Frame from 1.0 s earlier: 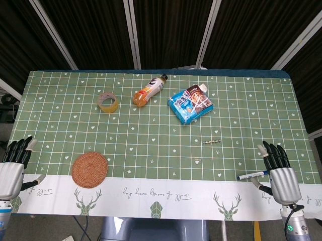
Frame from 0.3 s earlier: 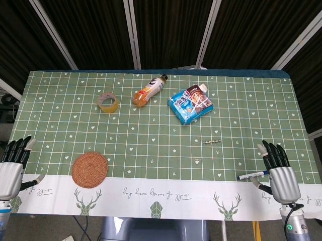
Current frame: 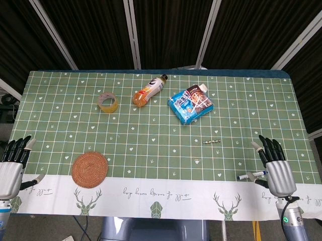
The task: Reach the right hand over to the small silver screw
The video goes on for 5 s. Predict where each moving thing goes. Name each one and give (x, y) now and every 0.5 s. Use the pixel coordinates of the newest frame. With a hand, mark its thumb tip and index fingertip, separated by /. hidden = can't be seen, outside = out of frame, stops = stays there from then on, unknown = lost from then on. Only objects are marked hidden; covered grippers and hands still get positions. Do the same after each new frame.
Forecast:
small silver screw: (212, 142) (212, 142) (212, 142) (212, 142) (212, 142) (212, 142) (212, 142) (210, 142) (205, 143) (200, 144) (195, 147)
left hand: (44, 174)/(35, 139) (43, 174)/(34, 139) (42, 173)/(32, 137) (41, 172)/(31, 136) (41, 172)/(30, 135) stops
right hand: (248, 172)/(252, 142) (221, 156)/(222, 141) (209, 148)/(210, 138) (205, 146)/(205, 138) (204, 145)/(204, 138) (204, 144)/(204, 139) (204, 143)/(204, 140) (203, 143)/(203, 141) (199, 144)/(199, 141) (197, 145)/(198, 142) (194, 148)/(195, 145)

